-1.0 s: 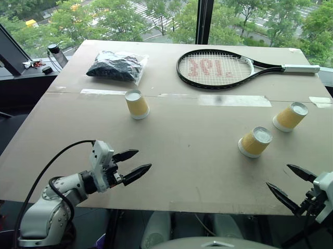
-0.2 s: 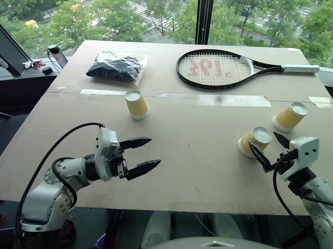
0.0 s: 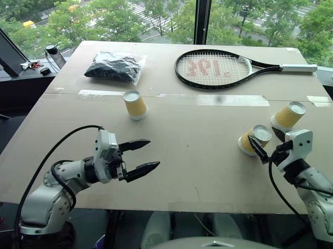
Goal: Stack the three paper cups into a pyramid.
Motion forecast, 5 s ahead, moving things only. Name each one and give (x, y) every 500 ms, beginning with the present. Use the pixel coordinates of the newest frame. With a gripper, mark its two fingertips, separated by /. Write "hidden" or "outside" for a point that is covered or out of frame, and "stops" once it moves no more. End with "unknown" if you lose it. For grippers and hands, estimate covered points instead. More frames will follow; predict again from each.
yellow paper cup: (254, 141) (240, 133) (221, 126) (215, 126) (213, 127) (211, 127) stops
yellow paper cup: (134, 105) (134, 105) (134, 105) (134, 105) (134, 105) (134, 105) (133, 105) (171, 117) (185, 124) (188, 125) (189, 125)
left gripper: (151, 141)/(160, 162) (148, 142)/(159, 163) (145, 144)/(156, 164) (139, 133)/(151, 150) (130, 114)/(145, 126) (121, 95)/(139, 103) (124, 93)/(140, 99) (164, 103)/(178, 115) (180, 110)/(192, 124) (183, 110)/(195, 125) (185, 110)/(196, 126)
right gripper: (248, 135)/(272, 127) (232, 130)/(251, 122) (212, 126)/(229, 117) (211, 131)/(226, 118) (215, 142)/(230, 121) (220, 153)/(233, 125) (221, 160)/(235, 130) (221, 159)/(237, 130) (221, 162)/(240, 135) (229, 164)/(249, 138) (239, 165)/(259, 139)

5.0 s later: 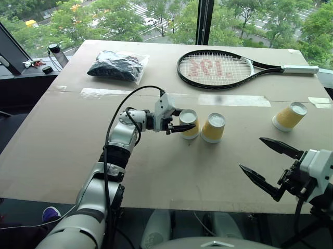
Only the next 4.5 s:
yellow paper cup: (287, 116) (287, 116) (287, 116) (287, 116) (287, 115) (281, 109) (244, 89) (202, 106) (202, 109) (203, 110)
left gripper: (185, 110)/(196, 126) (187, 113)/(197, 134) (164, 120)/(171, 138) (170, 119)/(177, 142) (173, 119)/(180, 145) (167, 120)/(174, 145) (144, 124)/(149, 146) (123, 131)/(128, 153) (119, 130)/(124, 151) (123, 131)/(129, 150)
right gripper: (239, 165)/(259, 139) (239, 162)/(260, 136) (263, 125)/(288, 114) (271, 112)/(293, 106) (277, 105)/(296, 102) (273, 100)/(289, 96) (235, 84)/(253, 71) (192, 106)/(206, 87) (192, 110)/(206, 90) (197, 114)/(209, 89)

